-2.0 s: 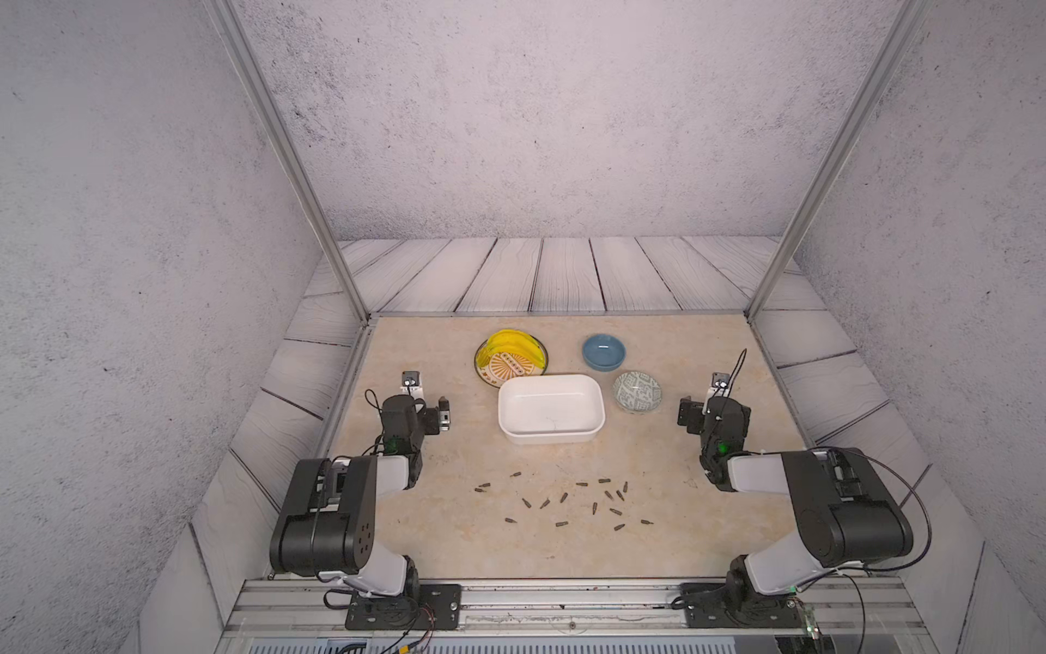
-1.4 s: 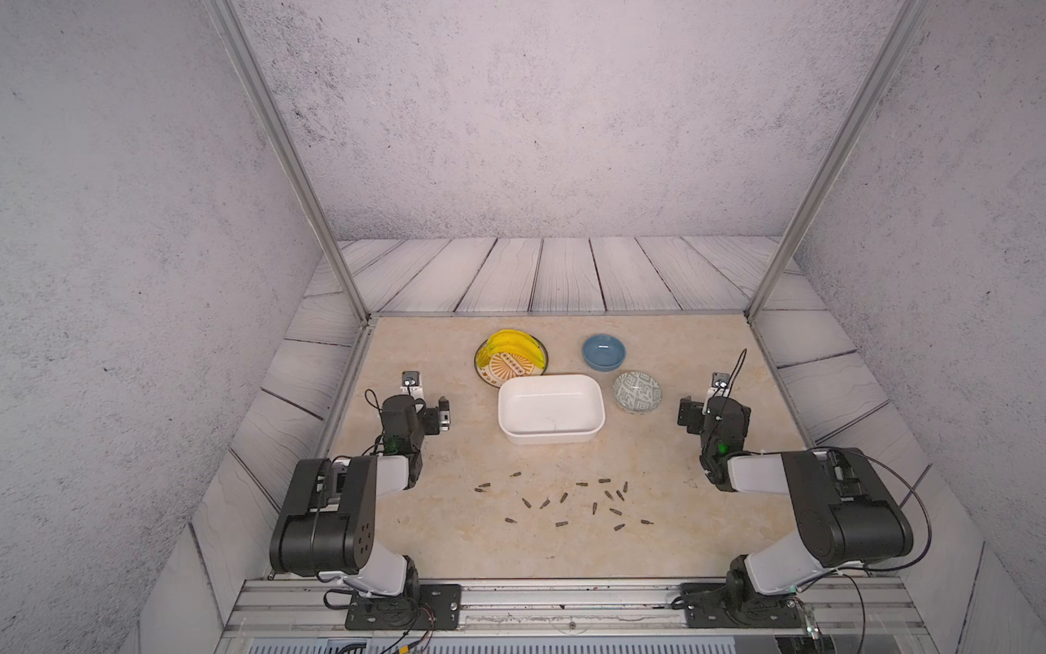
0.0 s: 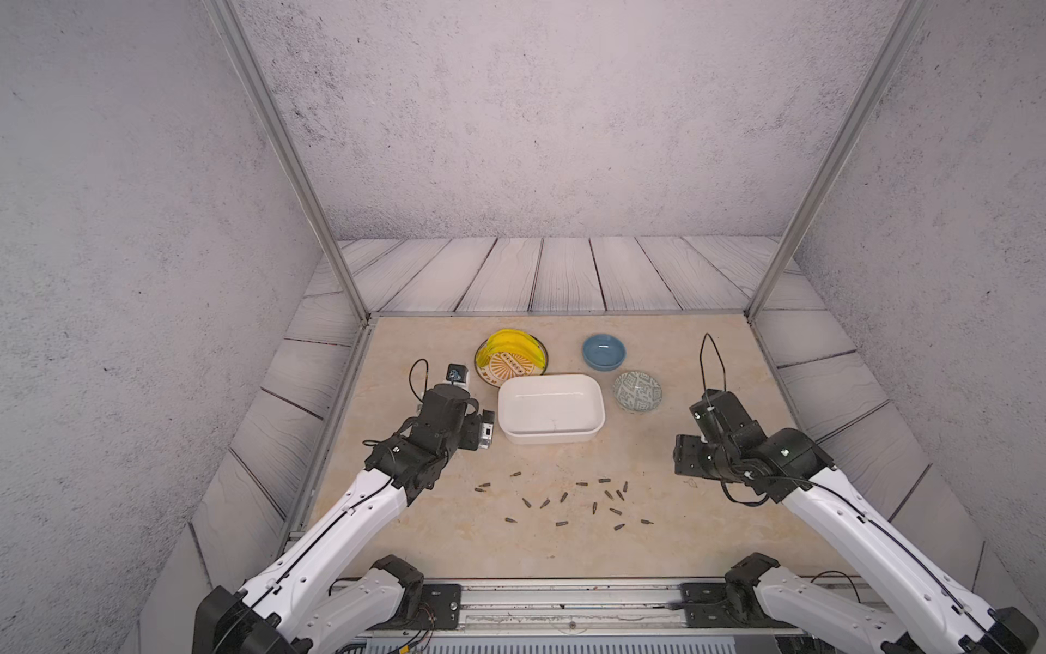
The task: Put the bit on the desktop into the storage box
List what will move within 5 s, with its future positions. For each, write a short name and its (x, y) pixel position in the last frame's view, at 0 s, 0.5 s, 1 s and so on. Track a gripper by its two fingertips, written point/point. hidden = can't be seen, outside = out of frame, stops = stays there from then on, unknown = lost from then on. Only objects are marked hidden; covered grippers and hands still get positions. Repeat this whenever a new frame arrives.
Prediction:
small dark screwdriver bit: (626, 486) (626, 486) (626, 486) hidden hidden hidden hidden hidden hidden (570, 414) (570, 414)
robot's left gripper: (441, 409)/(486, 415) (439, 428)/(484, 434) (439, 435)/(484, 442) (440, 436)/(484, 443) (441, 437)/(485, 444) (442, 438)/(486, 445) (443, 440)/(487, 447) (447, 447)/(491, 453) (452, 470)/(491, 471) (457, 496)/(493, 497) (455, 487)/(488, 488)
robot's right gripper: (673, 456)/(707, 461) (643, 494)/(671, 497) (623, 483)/(643, 484) (618, 485)/(635, 485) (620, 486)/(632, 485) (622, 486)/(628, 486) (627, 487)/(630, 487) (608, 423)/(611, 422) (571, 401)/(574, 400) stops

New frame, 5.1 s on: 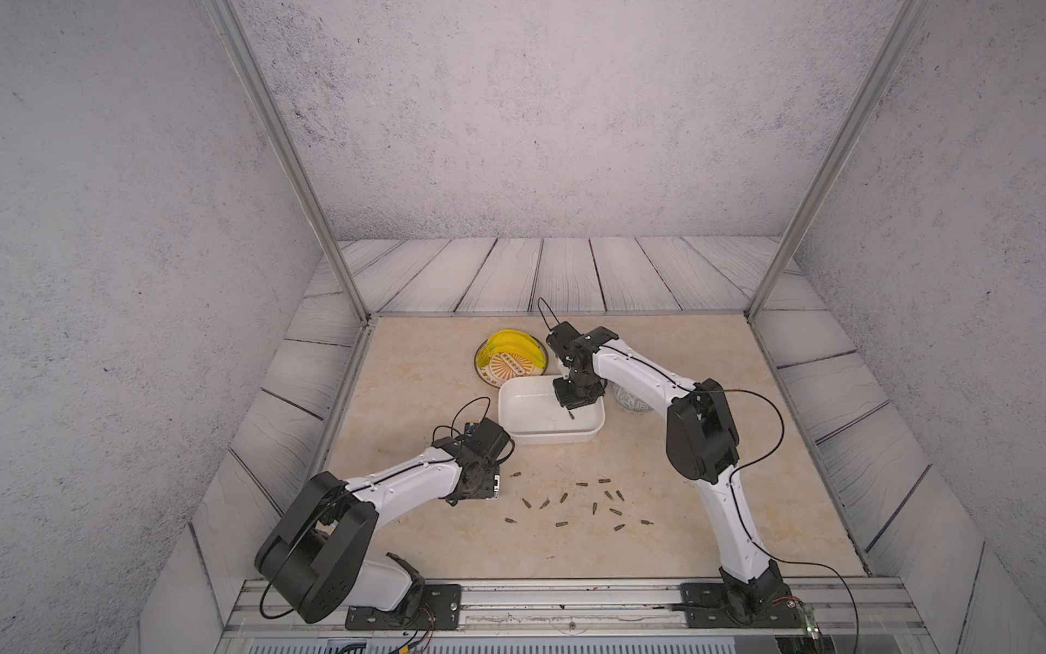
robot's left gripper: (454, 486)/(487, 486) (461, 481)/(483, 481) (472, 480)/(484, 479) (475, 479)/(483, 479) (475, 479)/(483, 479) (476, 480)/(480, 480) (479, 470)/(481, 470) (500, 407)/(502, 407) (505, 405)/(526, 408) (477, 457)/(502, 459) (492, 477)/(515, 482)
robot's right gripper: (567, 408)/(576, 405) (573, 410)/(582, 408) (580, 396)/(589, 394) (591, 396)/(600, 394) (596, 395)/(606, 393) (598, 399)/(607, 396) (610, 404)/(619, 401) (630, 421)/(641, 420) (644, 455)/(655, 454) (640, 450)/(650, 449) (637, 445)/(647, 444)

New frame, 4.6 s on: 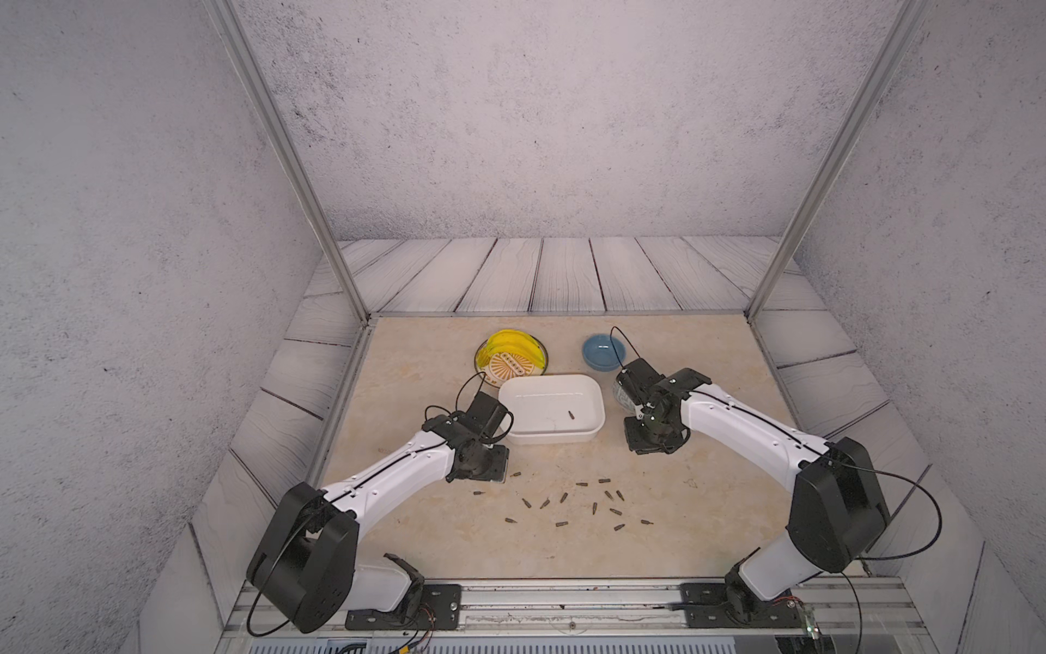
small dark screwdriver bit: (515, 474) hidden hidden hidden hidden hidden hidden hidden hidden (533, 427) (533, 427)
robot's left gripper: (478, 469)/(503, 471) (493, 480)/(516, 485) (500, 472)/(521, 478) (507, 470)/(519, 474) (513, 474)/(519, 476) (514, 474)/(518, 476) (514, 462)/(518, 464) (531, 414)/(535, 416) (529, 412)/(539, 415) (520, 396)/(544, 406) (493, 402)/(524, 411)
robot's right gripper: (639, 449)/(649, 448) (637, 445)/(647, 444) (637, 443)/(647, 442) (638, 443)/(649, 442) (640, 445)/(651, 445) (644, 448)/(655, 447) (641, 468)/(651, 468) (642, 494)/(652, 494) (625, 495)/(635, 493) (615, 491)/(626, 489) (615, 494)/(625, 491)

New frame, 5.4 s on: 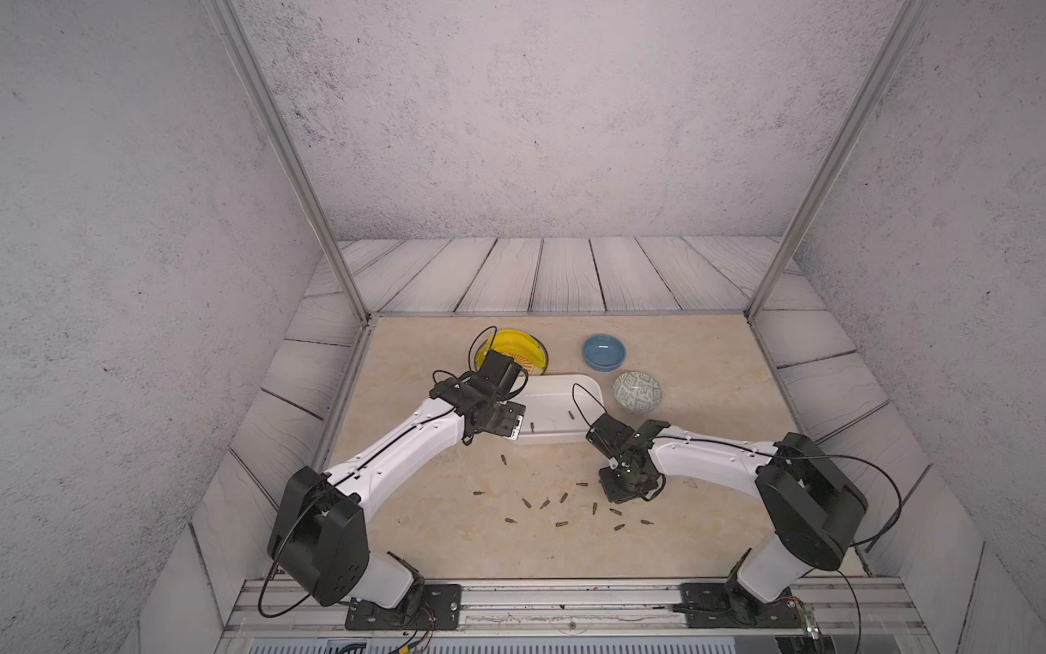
robot's left gripper: (482, 412)/(514, 421) (473, 421)/(505, 430) (464, 438)/(497, 444) (461, 462)/(495, 464) (469, 479)/(501, 480) (491, 492)/(521, 498) (490, 506)/(519, 513) (505, 497)/(535, 504) (507, 491)/(536, 499) (505, 495)/(531, 502) (505, 501)/(527, 506)
robot's right gripper: (615, 496)/(624, 493) (617, 496)/(623, 494) (619, 495)/(622, 494) (602, 427)/(604, 426) (576, 403)/(578, 402) (570, 414)/(579, 410) (580, 402)/(595, 398) (612, 410)/(629, 406) (620, 411)/(636, 408) stops

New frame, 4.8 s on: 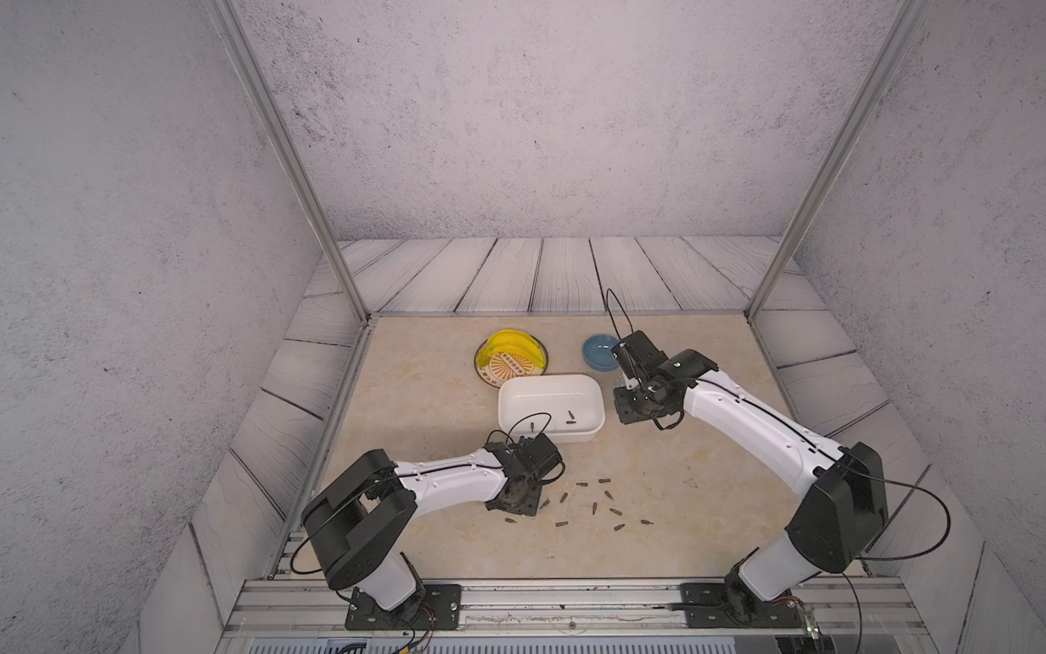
robot's left gripper: (505, 499)/(529, 505) (510, 503)/(525, 507) (516, 505)/(522, 506) (523, 503)/(526, 504) (531, 433)/(534, 434) (533, 423)/(536, 423) (526, 418)/(545, 424) (516, 399)/(539, 405) (502, 412)/(525, 418) (488, 420)/(513, 425) (476, 463)/(500, 466)
robot's right gripper: (623, 411)/(639, 408) (626, 417)/(642, 414) (639, 439)/(656, 436) (649, 479)/(665, 478) (644, 494)/(660, 494) (642, 506)/(658, 505) (639, 520)/(655, 518) (633, 520)/(649, 518) (634, 526)/(648, 523) (641, 525)/(647, 523) (644, 514)/(646, 513)

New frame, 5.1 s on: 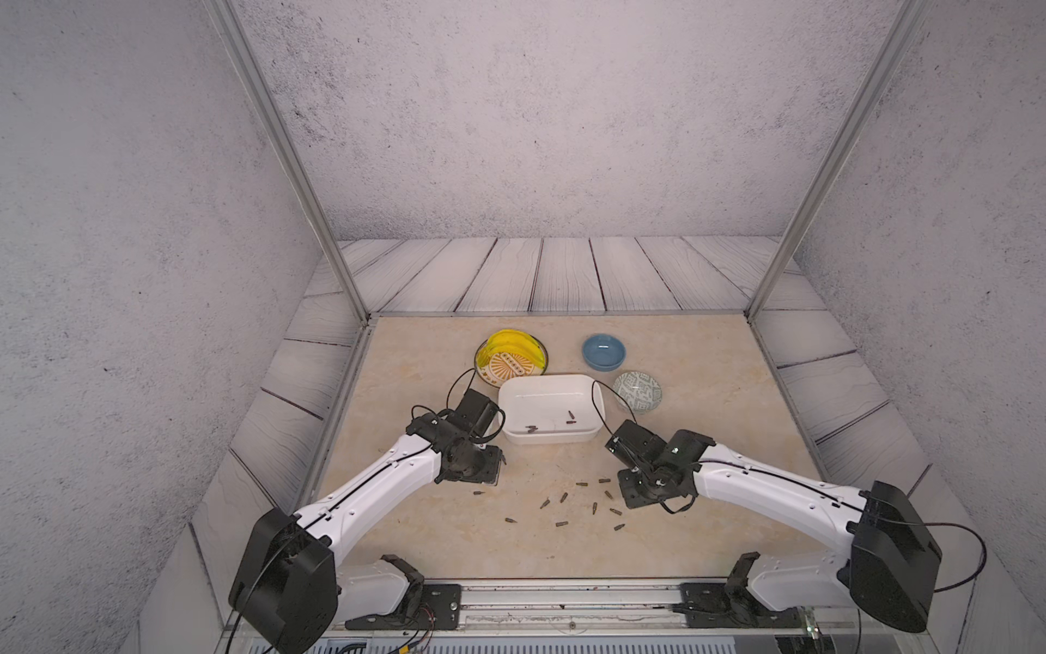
robot's left gripper: (472, 471)/(497, 473) (457, 492)/(486, 491) (468, 501)/(496, 502) (481, 514)/(509, 518) (481, 524)/(508, 530) (484, 521)/(511, 527) (493, 517)/(514, 522) (501, 516)/(510, 518) (504, 516)/(508, 517) (519, 472)/(522, 473) (531, 408)/(534, 409)
robot's right gripper: (636, 493)/(638, 492) (593, 405)/(595, 405) (582, 411)/(587, 409) (578, 408)/(590, 404) (581, 405)/(594, 401) (592, 393)/(605, 388) (598, 396)/(611, 392) (610, 394)/(624, 390) (638, 456)/(652, 453) (639, 489)/(653, 487) (630, 498)/(645, 496)

